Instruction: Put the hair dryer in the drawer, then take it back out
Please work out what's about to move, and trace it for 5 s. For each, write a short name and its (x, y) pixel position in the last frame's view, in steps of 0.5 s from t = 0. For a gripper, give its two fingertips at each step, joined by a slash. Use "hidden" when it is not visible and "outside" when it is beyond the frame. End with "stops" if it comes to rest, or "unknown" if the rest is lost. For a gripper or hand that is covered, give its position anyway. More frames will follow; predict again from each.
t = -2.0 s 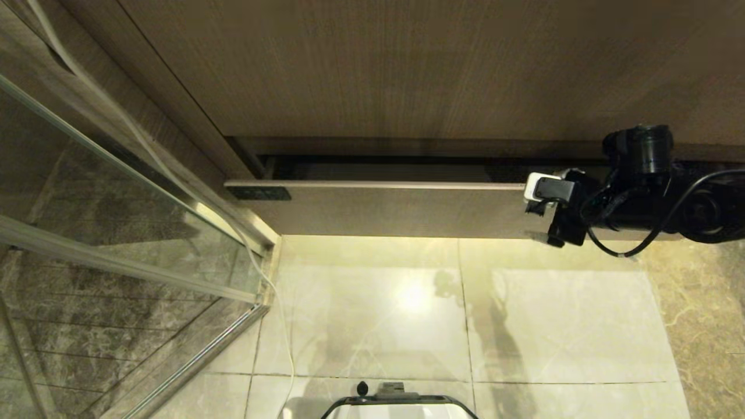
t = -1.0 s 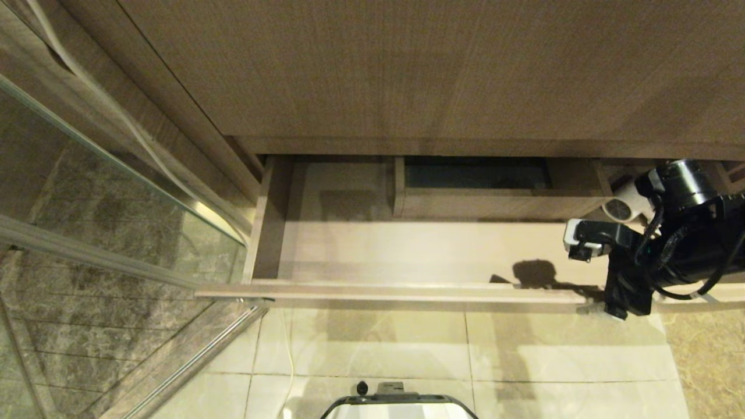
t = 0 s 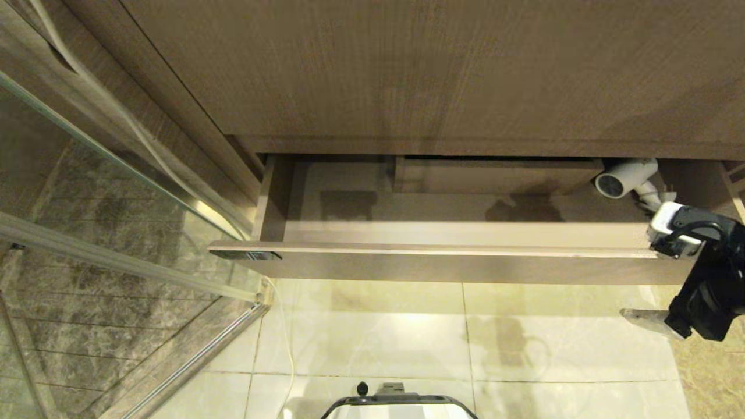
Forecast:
wooden drawer: (481, 219) (481, 224) (482, 230) (482, 242) (482, 254) (483, 265) stops
white hair dryer: (636, 186) (641, 196) (650, 212) (658, 229) (664, 243) (669, 255) stops
robot's right gripper: (625, 317)/(660, 256) (650, 265)/(677, 237) (733, 204)/(735, 203) (726, 197)/(727, 196) (729, 223)/(731, 223) (721, 240)/(723, 239) (717, 265)/(735, 252) (697, 275)/(725, 249) (674, 272)/(703, 245) (658, 277)/(687, 250) (646, 279)/(670, 257)

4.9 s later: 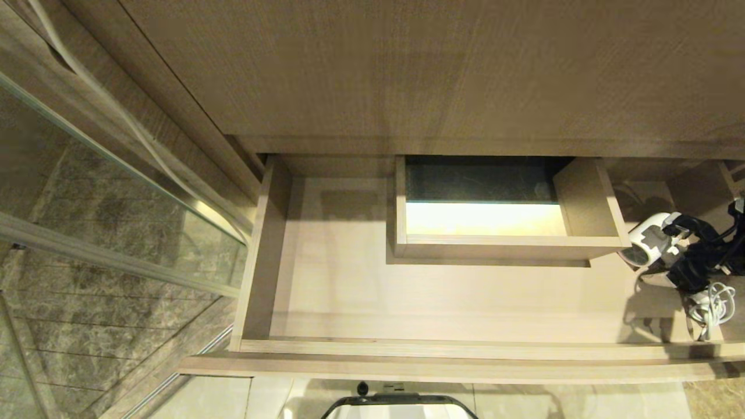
wooden drawer: (483, 270) (483, 270) (483, 270) (483, 270) (483, 270) (484, 271) (485, 273) (486, 275) (483, 281) (479, 287) (476, 294)
white hair dryer: (670, 258) (662, 261) (674, 247) (690, 219) (722, 206) hidden hidden hidden hidden hidden hidden
robot's right gripper: (646, 281)/(672, 256) (649, 270)/(660, 260) (659, 258)/(670, 247) (689, 236)/(702, 223) outside outside outside stops

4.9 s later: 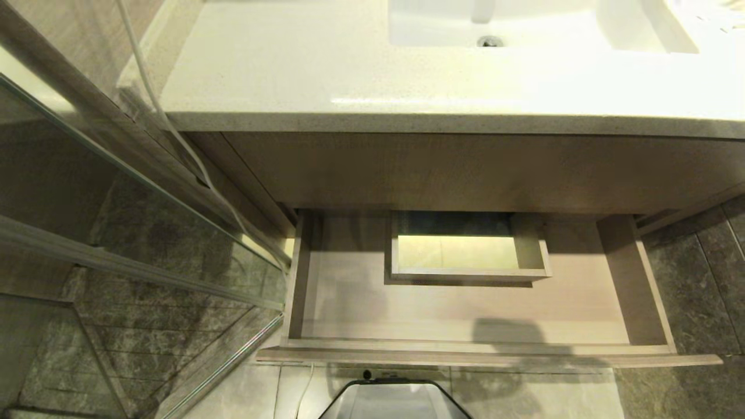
wooden drawer: (476, 292) (479, 309) (482, 326) (482, 339) (482, 348) stops

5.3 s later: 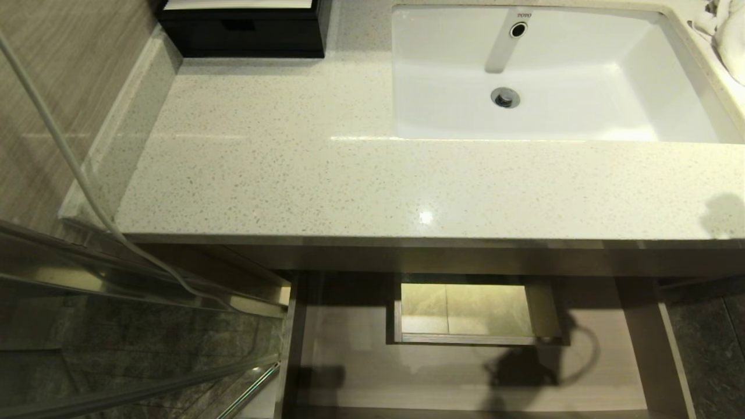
wooden drawer: (482, 348) (482, 346) (483, 338) (478, 306) (473, 275) (469, 247) (471, 234) (478, 231) (484, 231) (490, 245) (489, 255)
white hair dryer: hidden hidden hidden hidden (724, 12) (705, 5) hidden hidden hidden hidden hidden

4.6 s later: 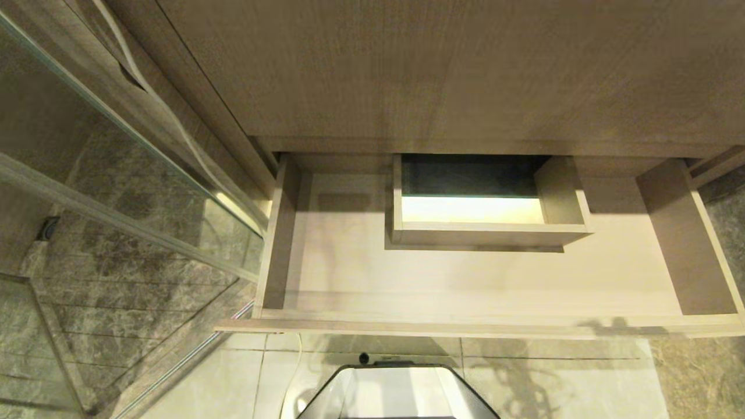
wooden drawer: (491, 248) (488, 257) (485, 266) (483, 273) (483, 273) (483, 274) (483, 272) (483, 252) (483, 209) (484, 183) (484, 172)

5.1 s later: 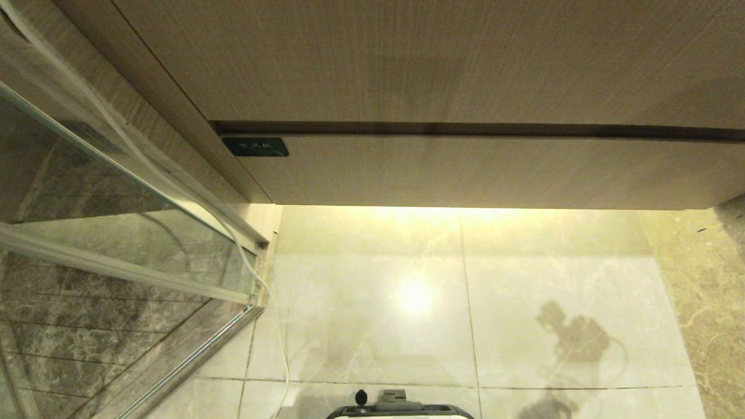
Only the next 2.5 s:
robot's right gripper: outside (730, 304)/(732, 302) outside outside stops

